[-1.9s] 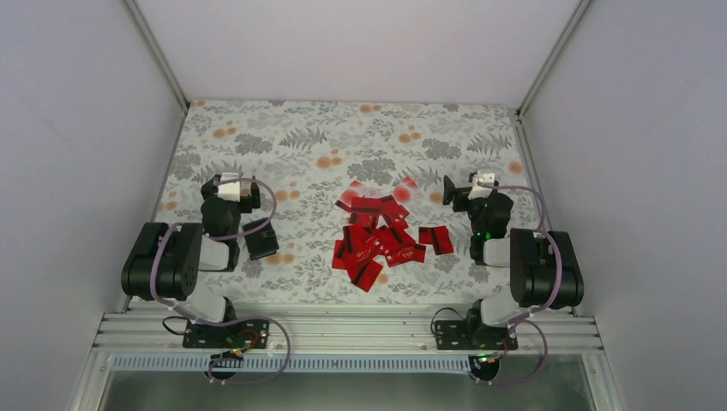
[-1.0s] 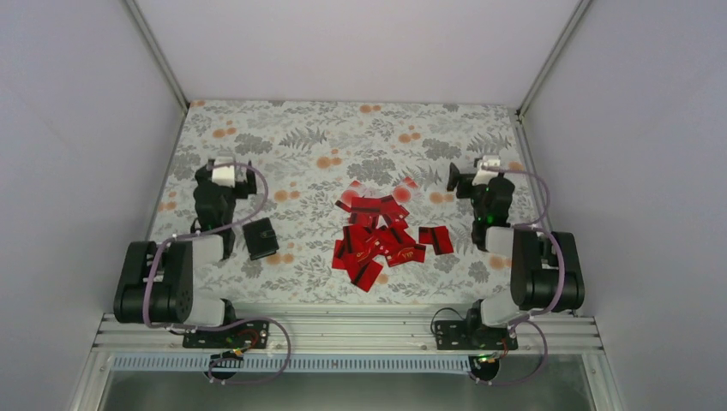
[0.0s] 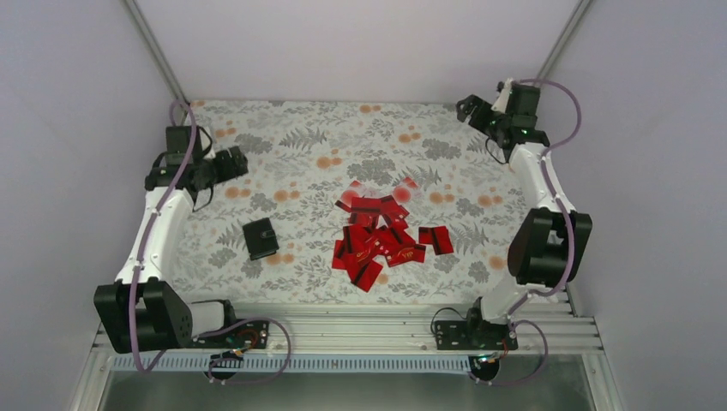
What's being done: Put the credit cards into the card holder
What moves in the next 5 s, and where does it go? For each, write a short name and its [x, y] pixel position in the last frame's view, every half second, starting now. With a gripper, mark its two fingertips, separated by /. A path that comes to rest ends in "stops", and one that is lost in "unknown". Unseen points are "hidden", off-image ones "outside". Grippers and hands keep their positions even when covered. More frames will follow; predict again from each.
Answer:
black card holder: [260, 238] [260, 238] [260, 238] [261, 238] [269, 227] [298, 187] [325, 171] [333, 170] [331, 161] [324, 158] [317, 155]
robot's left gripper: [214, 170]/[246, 159] [238, 219]/[259, 208] [241, 238]/[256, 229] [246, 240]/[254, 234] [258, 228]/[260, 226] [288, 180]/[290, 180] [316, 161]/[318, 161] [325, 163]/[329, 162] [306, 158]/[319, 165] [306, 162]/[311, 167] [313, 169]/[314, 170]
robot's right gripper: [458, 103]/[485, 118] [378, 157]/[407, 160] [373, 174]/[403, 174] [369, 178]/[399, 177] [363, 179]/[391, 179] [345, 167]/[363, 168] [337, 161]/[348, 165] [339, 163]/[340, 164] [335, 154]/[335, 155] [326, 155]/[326, 155] [323, 155]/[323, 155]

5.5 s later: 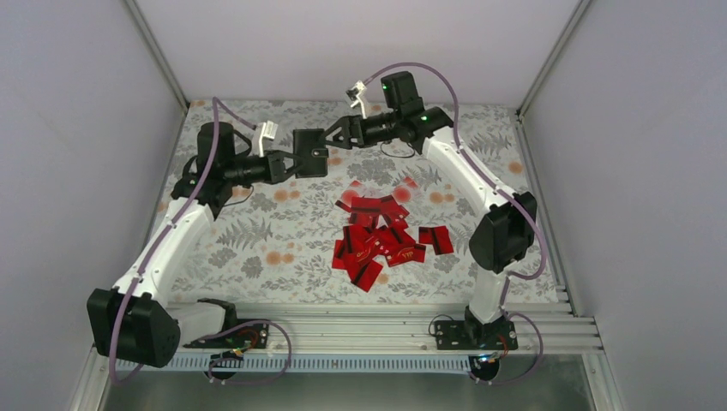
black card holder: [310, 153] [318, 143] [327, 144] [329, 144] [331, 146] [331, 149] [330, 153] [328, 159] [320, 176] [309, 213] [306, 236]
robot's left gripper: [305, 161]/[307, 161] [314, 150]/[316, 150] [323, 151]/[326, 151] [327, 150]/[330, 151] [331, 153]/[334, 153] [332, 154]/[335, 155] [327, 153]/[329, 153] [322, 167]/[325, 168] [316, 175]/[318, 176] [305, 226]/[307, 225] [303, 242]/[305, 241]
robot's right gripper: [319, 140]/[334, 140] [331, 138]/[349, 140] [328, 142]/[338, 144] [332, 144]/[338, 144] [338, 146]/[340, 146] [340, 148]/[342, 148] [385, 164]/[404, 171] [363, 161]/[377, 163] [338, 164]/[351, 163] [341, 191]/[345, 191] [336, 210]/[340, 210]

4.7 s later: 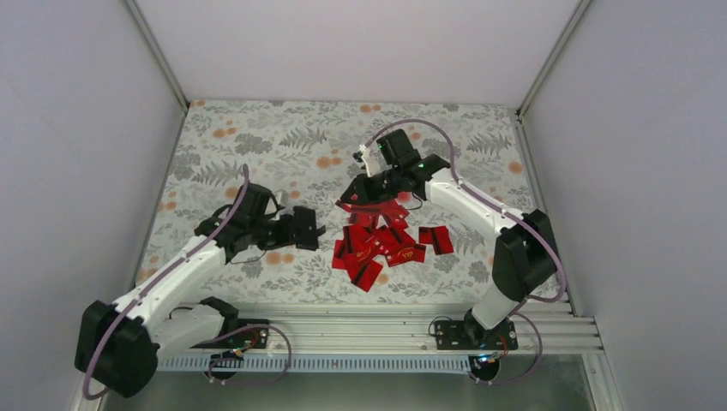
black card holder: [306, 228] [307, 244] stops
robot's left gripper: [302, 234]/[304, 233] [301, 247]/[308, 245] [280, 240]/[306, 232] [289, 255]/[296, 252] [294, 253]/[301, 250] [292, 248]/[299, 246] [278, 250]/[287, 248] [282, 254]/[291, 252] [292, 253]/[300, 251] [291, 242]/[300, 240] [283, 234]/[292, 231]
robot's right gripper: [342, 200]/[345, 200] [326, 219]/[329, 219] [313, 235]/[317, 235] [301, 234]/[304, 233] [307, 240]/[311, 239] [325, 246]/[328, 245] [322, 249]/[324, 249] [320, 248]/[323, 248] [316, 242]/[318, 242] [311, 240]/[314, 239] [301, 240]/[304, 239]

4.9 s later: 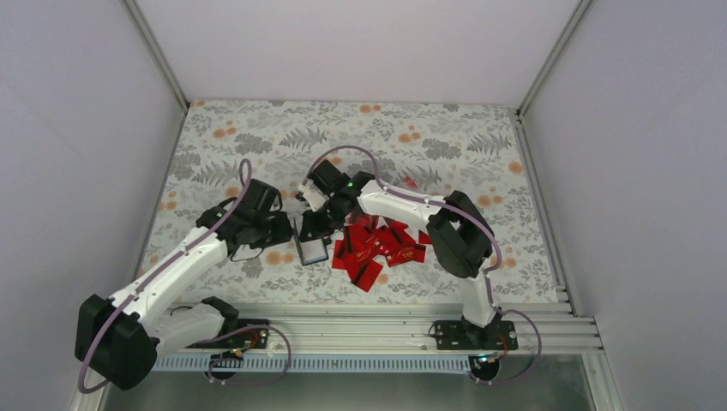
robot's left gripper: [283, 234]/[292, 231] [275, 232]/[284, 229] [280, 251]/[283, 250] [280, 256]/[281, 256] [280, 260]/[280, 259] [281, 254]/[282, 253] [281, 234]/[282, 234] [281, 250]/[282, 249] [287, 236]/[288, 236] [306, 222]/[317, 220] [338, 214]/[354, 213]
robot's right gripper: [301, 240]/[304, 239] [286, 255]/[289, 254] [289, 260]/[292, 259] [297, 223]/[301, 222] [315, 237]/[319, 236] [302, 245]/[305, 244] [284, 249]/[288, 248] [283, 248]/[287, 247] [300, 219]/[305, 218] [350, 219]/[363, 219] [358, 232]/[364, 233]

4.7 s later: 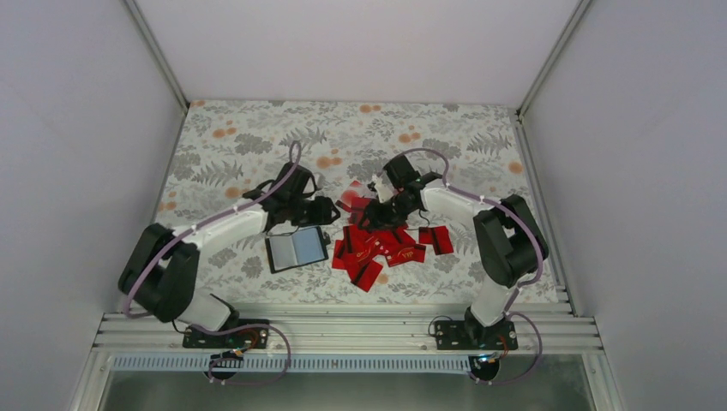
red credit card with black stripe: [356, 238] [356, 238] [354, 239] [353, 240] [352, 244] [351, 248] [352, 242] [353, 241] [354, 228] [355, 213] [358, 198]
robot's left gripper: [324, 217]/[340, 215] [342, 217]/[357, 217] [341, 223]/[355, 223] [341, 226]/[358, 227] [348, 230]/[363, 229] [346, 237]/[359, 235] [346, 236]/[352, 235] [348, 235]/[348, 235] [351, 221]/[351, 221] [348, 206]/[349, 206] [353, 185]/[354, 185]
robot's right gripper: [359, 227]/[368, 228] [358, 236]/[363, 237] [359, 247]/[363, 247] [360, 248]/[363, 248] [360, 248]/[363, 249] [358, 248]/[361, 249] [358, 248]/[360, 249] [357, 248]/[360, 249] [364, 238]/[376, 239] [364, 222]/[374, 224] [377, 192]/[381, 194]

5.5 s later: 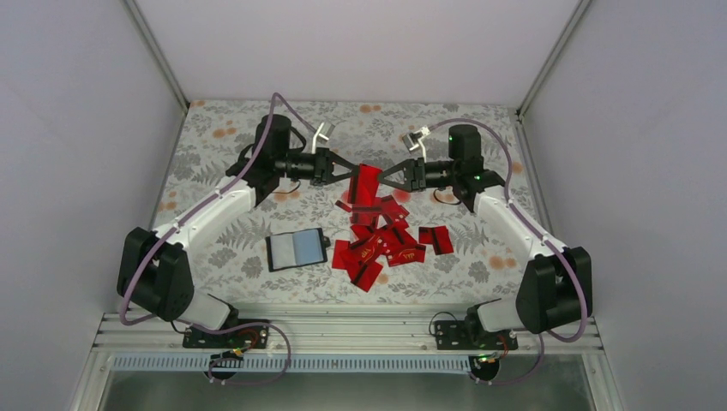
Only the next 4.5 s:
red credit card with black stripe: [363, 185] [363, 183] [369, 185] [370, 185] [366, 184] [362, 183] [352, 187] [328, 199] [286, 225] [277, 238]
robot's left gripper: [359, 172]/[359, 172] [359, 171]/[359, 171] [354, 174]/[356, 174] [343, 190]/[353, 189] [345, 188]/[351, 188] [352, 183]/[354, 182] [354, 182]/[354, 182] [313, 204]/[313, 204] [273, 229]/[274, 229] [275, 241]/[275, 241]
robot's right gripper: [377, 178]/[377, 179] [378, 176]/[378, 176] [381, 177]/[382, 177] [383, 184]/[384, 185] [378, 181]/[378, 182] [375, 174]/[375, 175] [371, 173]/[372, 173] [359, 184]/[366, 188] [314, 264]/[324, 260] [311, 272]/[320, 267]

